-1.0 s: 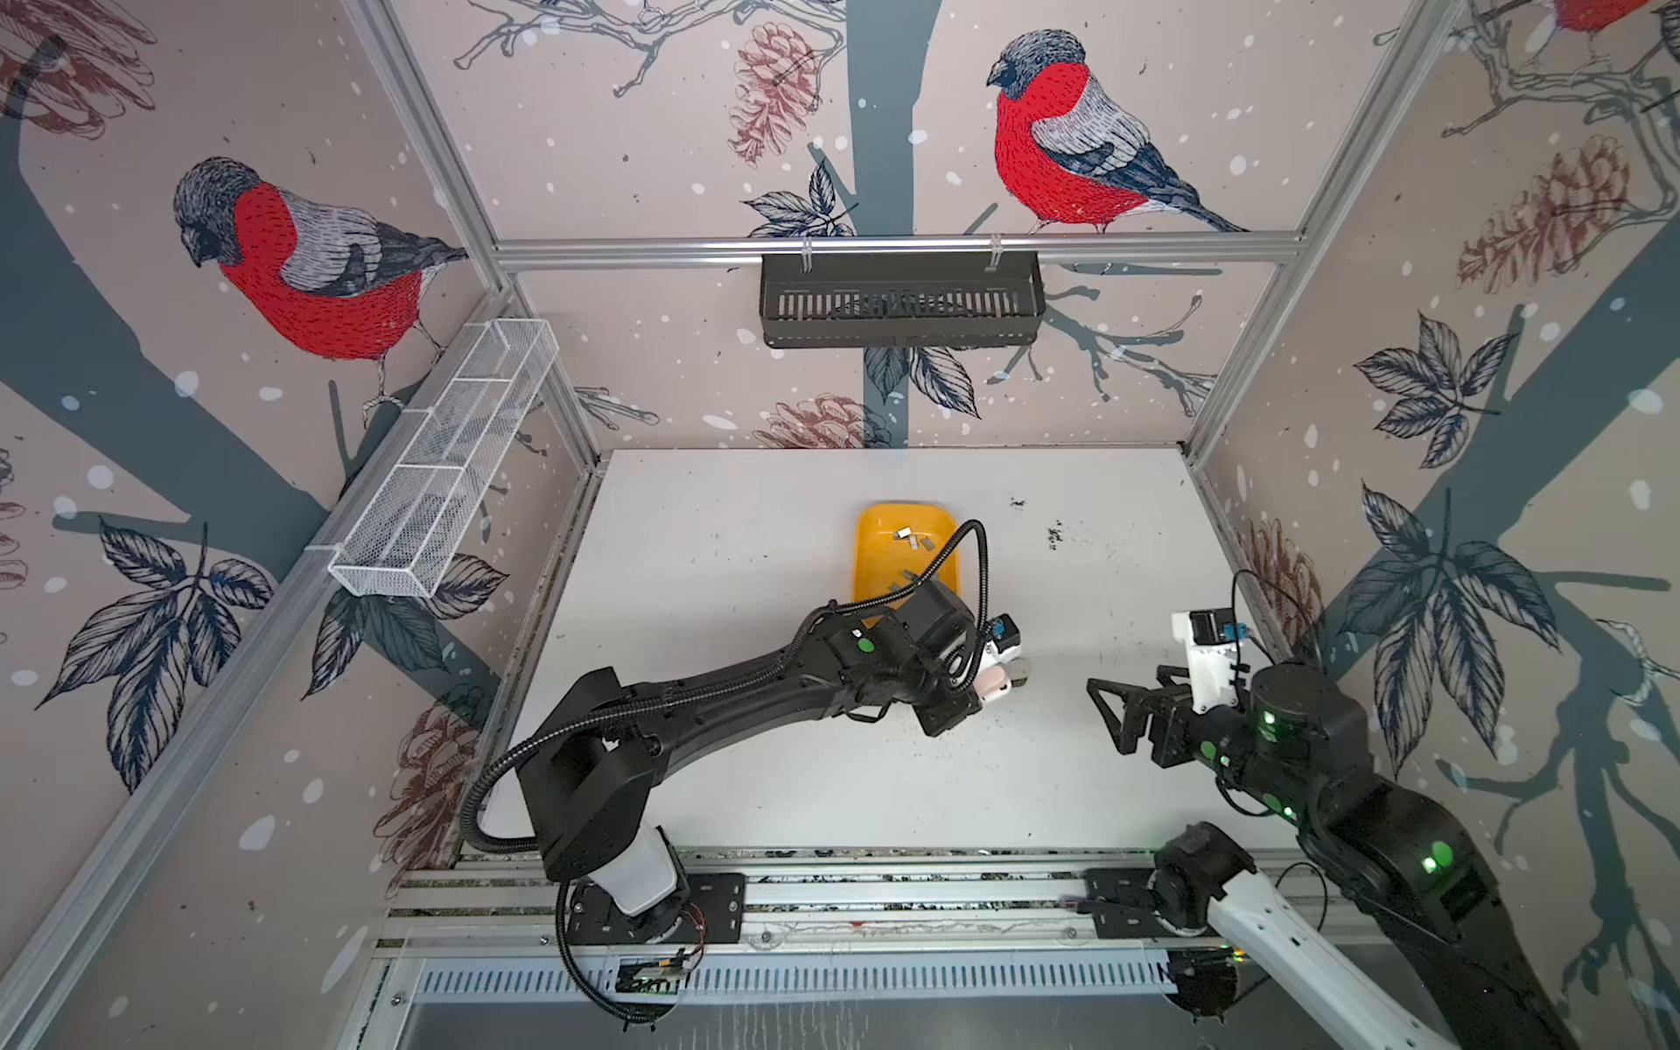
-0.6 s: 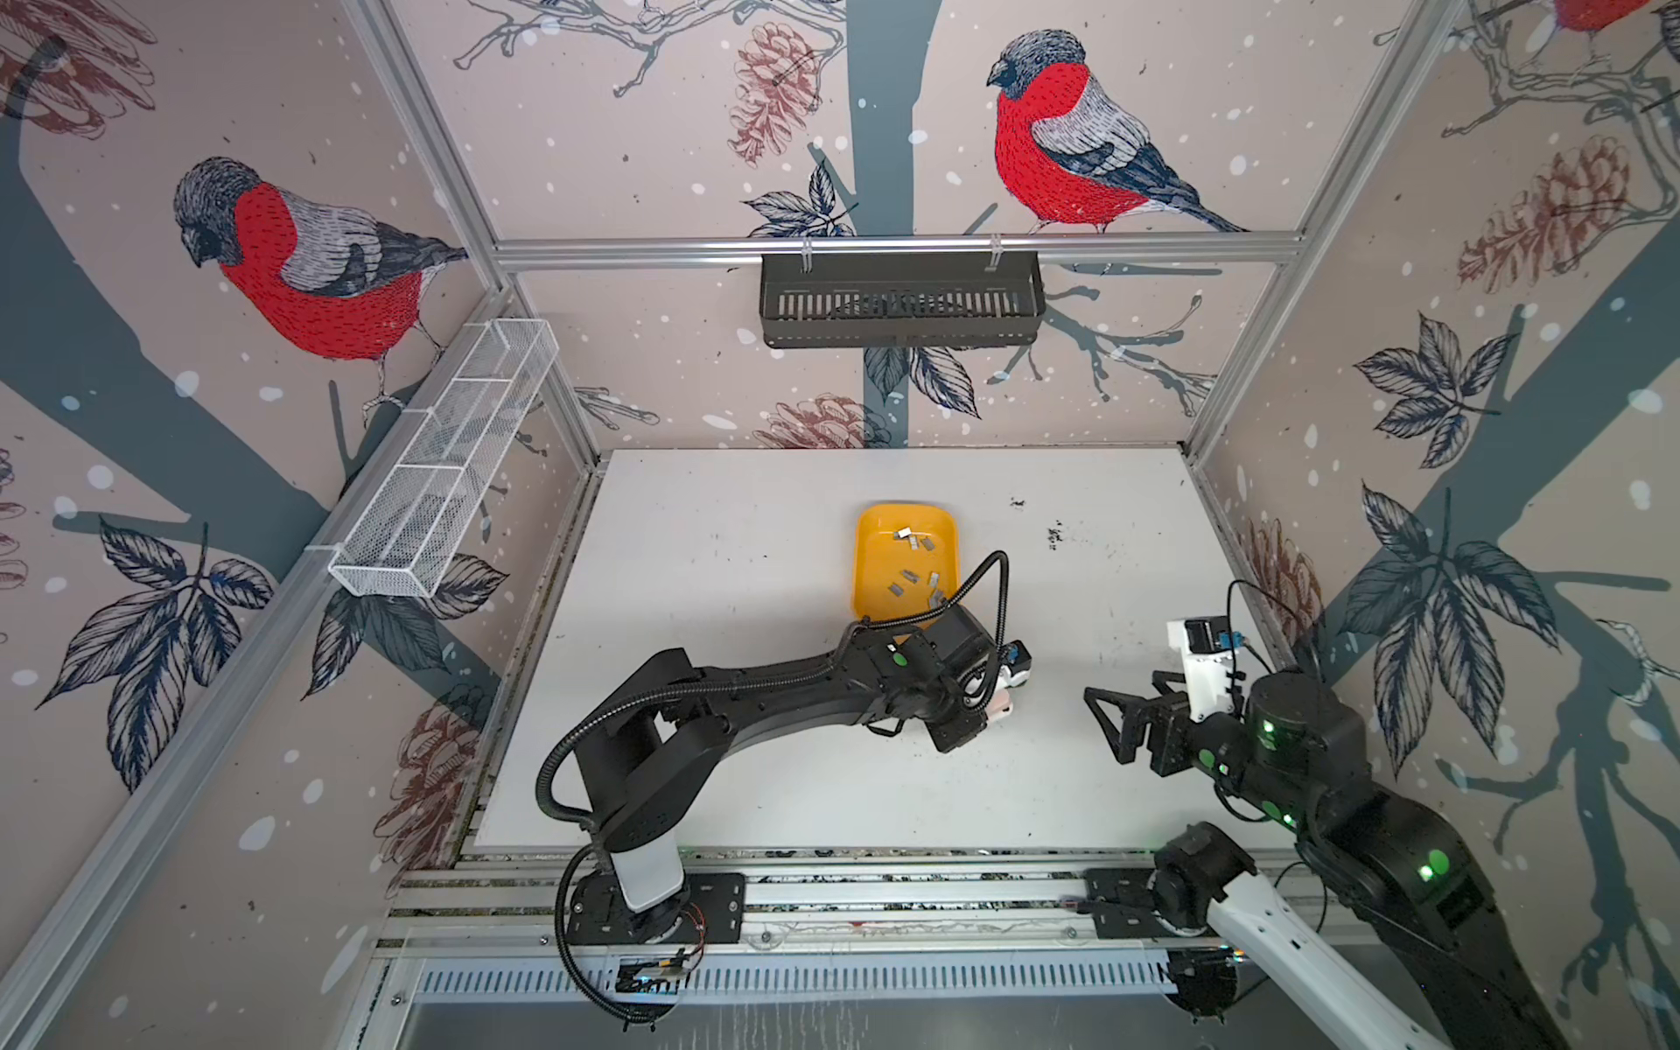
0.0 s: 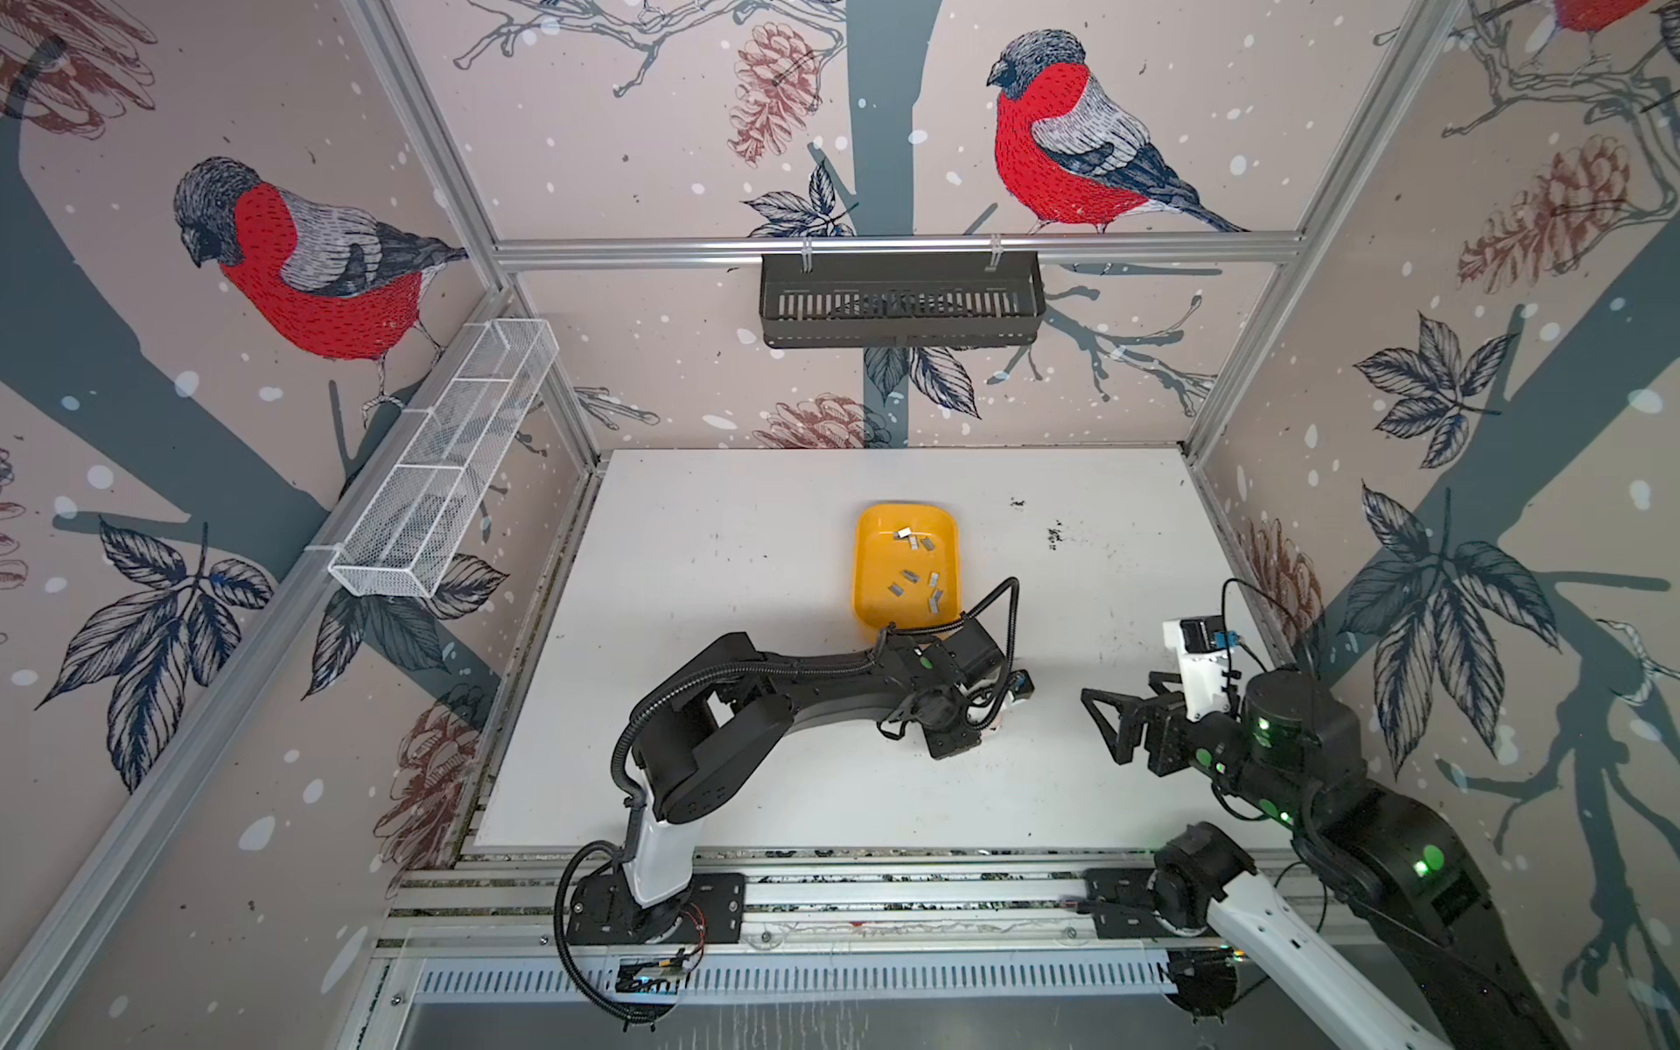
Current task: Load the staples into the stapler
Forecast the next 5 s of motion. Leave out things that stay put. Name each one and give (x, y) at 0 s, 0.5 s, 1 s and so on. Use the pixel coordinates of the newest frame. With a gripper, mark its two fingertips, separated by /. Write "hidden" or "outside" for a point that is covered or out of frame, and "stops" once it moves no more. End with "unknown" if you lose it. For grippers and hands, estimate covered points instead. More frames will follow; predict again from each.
left gripper: (982, 738)/(971, 714) (977, 741)/(968, 711) (979, 742)/(966, 707) (959, 716)/(941, 682) (934, 682)/(909, 653) (869, 636)/(835, 617) (771, 594)/(728, 590) (733, 589)/(687, 589) (728, 589)/(680, 589) (722, 585)/(675, 586) (717, 580)/(669, 583)
right gripper: (1082, 693)/(1150, 675) (1078, 693)/(1147, 675) (1074, 693)/(1145, 675) (1067, 675)/(1136, 661) (1058, 654)/(1125, 643) (1043, 632)/(1109, 626) (1033, 610)/(1096, 613) (1051, 591)/(1105, 602) (1073, 582)/(1120, 595) (1084, 580)/(1129, 594) (1095, 577)/(1139, 593)

